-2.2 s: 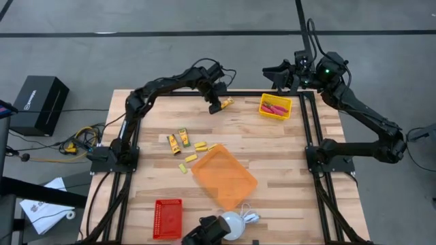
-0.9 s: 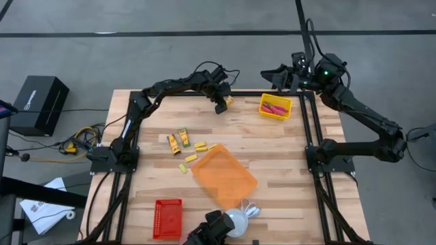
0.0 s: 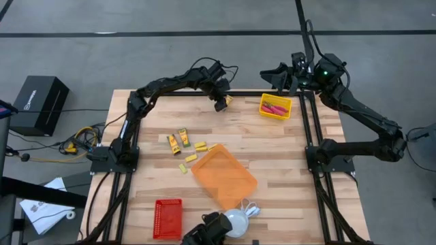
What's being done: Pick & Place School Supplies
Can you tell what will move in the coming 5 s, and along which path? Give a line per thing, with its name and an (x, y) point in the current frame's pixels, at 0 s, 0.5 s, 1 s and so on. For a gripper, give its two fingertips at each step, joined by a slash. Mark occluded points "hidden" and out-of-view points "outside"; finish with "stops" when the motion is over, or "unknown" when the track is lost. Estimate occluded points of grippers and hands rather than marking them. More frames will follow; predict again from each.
round white device with cord: (236, 222) (236, 222) (236, 222) (236, 222) (236, 222) (237, 221) (239, 220) (239, 220) (239, 220) (231, 219) (220, 218)
robot's left gripper: (224, 100)/(227, 106) (214, 82)/(218, 88) (195, 77)/(200, 83) (189, 81)/(193, 87) (191, 91)/(195, 96) (180, 78)/(183, 82) (164, 87)/(166, 90) (164, 91)/(167, 94) (165, 91)/(167, 94) stops
robot's right gripper: (260, 76)/(259, 73) (252, 92)/(252, 89) (238, 93)/(239, 88) (232, 88)/(232, 88) (221, 103)/(221, 103) (207, 98)/(207, 98) (199, 103)/(199, 103) (240, 91)/(240, 91) (244, 89)/(244, 89) (230, 93)/(230, 93) (212, 93)/(212, 93)

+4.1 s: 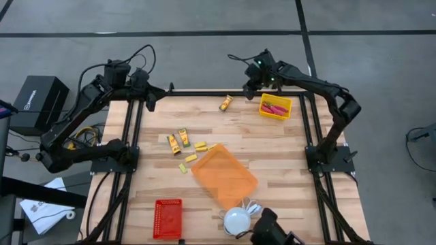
round white device with cord: (239, 220) (229, 219) (218, 218) (208, 216) stops
robot's left gripper: (165, 91)/(167, 94) (165, 91)/(167, 93) (168, 90)/(170, 92) (168, 89)/(170, 92) (168, 88)/(170, 91) (168, 88)/(170, 91) (168, 88)/(170, 91) (168, 88)/(170, 90) (168, 87)/(170, 90) (169, 89)/(171, 91) (174, 94)/(175, 97)
robot's right gripper: (241, 88)/(241, 88) (226, 93)/(226, 93) (214, 93)/(215, 93) (236, 90)/(236, 90) (231, 99)/(231, 99) (231, 104)/(231, 104) (224, 103)/(224, 103) (220, 104)/(220, 104) (223, 100)/(223, 100) (228, 109)/(228, 109) (230, 116)/(230, 116)

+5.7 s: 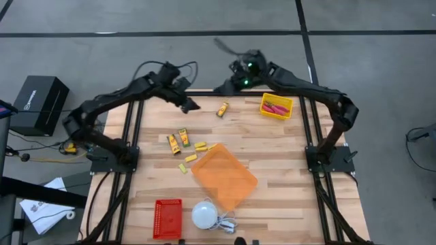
round white device with cord: (208, 216) (208, 216) (208, 216) (208, 216) (208, 216) (208, 216) (207, 214) (206, 211) (204, 208) stops
robot's left gripper: (197, 105)/(200, 108) (215, 111)/(219, 113) (222, 107)/(227, 110) (219, 110)/(224, 113) (219, 109)/(222, 112) (221, 115)/(221, 116) (229, 96)/(229, 97) (233, 100)/(233, 100) (230, 105)/(230, 105) (223, 110)/(223, 110) (233, 99)/(233, 99)
robot's right gripper: (214, 89)/(217, 88) (232, 67)/(234, 65) (234, 67)/(236, 65) (234, 68)/(236, 65) (234, 67)/(235, 64) (234, 65)/(234, 62) (237, 58)/(236, 55) (237, 59)/(236, 56) stops

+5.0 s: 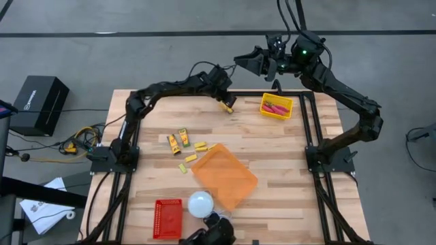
round white device with cord: (204, 207) (203, 207) (198, 212) (196, 214) stops
robot's left gripper: (233, 99)/(233, 99) (228, 101)/(228, 101) (219, 115)/(219, 115) (218, 71)/(218, 71) (164, 63)/(164, 63) (151, 73)/(151, 73) (153, 75)/(153, 75) (153, 77)/(153, 77) (152, 75)/(152, 75) (155, 74)/(155, 74) (156, 75)/(156, 75)
robot's right gripper: (235, 60)/(234, 58) (235, 62)/(233, 60) (235, 62)/(233, 60) (241, 76)/(241, 75) (231, 103)/(231, 103) (232, 103)/(232, 103) (233, 105)/(233, 105) (220, 106)/(220, 106) (232, 99)/(232, 99) (237, 106)/(237, 106) (240, 105)/(240, 105)

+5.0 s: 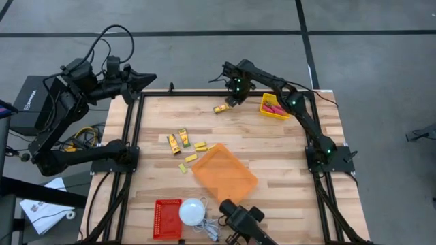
yellow glue tube: (221, 108) (221, 108) (204, 119) (191, 127) (191, 127) (191, 127) (191, 127) (191, 127) (190, 127) (199, 131) (210, 135)
robot's left gripper: (156, 75)/(156, 75) (156, 76)/(156, 76) (156, 76)/(156, 76) (168, 85)/(168, 85) (195, 103)/(196, 104) (193, 111)/(200, 115) (188, 118)/(196, 122) (189, 126)/(197, 131) (189, 129)/(195, 133) (196, 123)/(198, 124) (211, 123)/(212, 125)
robot's right gripper: (240, 105)/(240, 105) (240, 105)/(240, 105) (226, 100)/(226, 100) (228, 79)/(228, 79) (252, 44)/(252, 44) (273, 43)/(273, 41) (269, 52)/(268, 42) (268, 53)/(268, 44) (268, 53)/(268, 44) (268, 50)/(268, 42) (269, 45)/(268, 36)

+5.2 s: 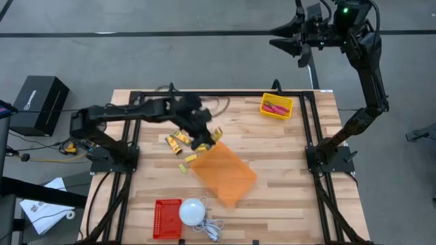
yellow glue tube: (215, 137) (220, 161) (223, 166) stops
yellow glue tube: (174, 144) (174, 144) (174, 144) (174, 144) (174, 144) (174, 144) (174, 144) (174, 144) (175, 145) (177, 143) (194, 147)
robot's left gripper: (214, 140)/(215, 142) (217, 164)/(218, 167) (213, 144)/(213, 153) (182, 129)/(178, 137) (172, 140)/(168, 147) (177, 142)/(173, 148) (178, 145)/(174, 150) (179, 146)/(175, 152) (178, 150)/(177, 150) (179, 145)/(178, 145) (193, 147)/(193, 148)
robot's right gripper: (269, 41)/(269, 33) (269, 41)/(269, 33) (269, 40)/(269, 32) (267, 41)/(266, 33) (262, 47)/(261, 39) (262, 48)/(260, 40) (262, 49)/(260, 41) (261, 50)/(260, 43) (260, 51)/(259, 43) (261, 48)/(259, 40) (254, 42)/(252, 34)

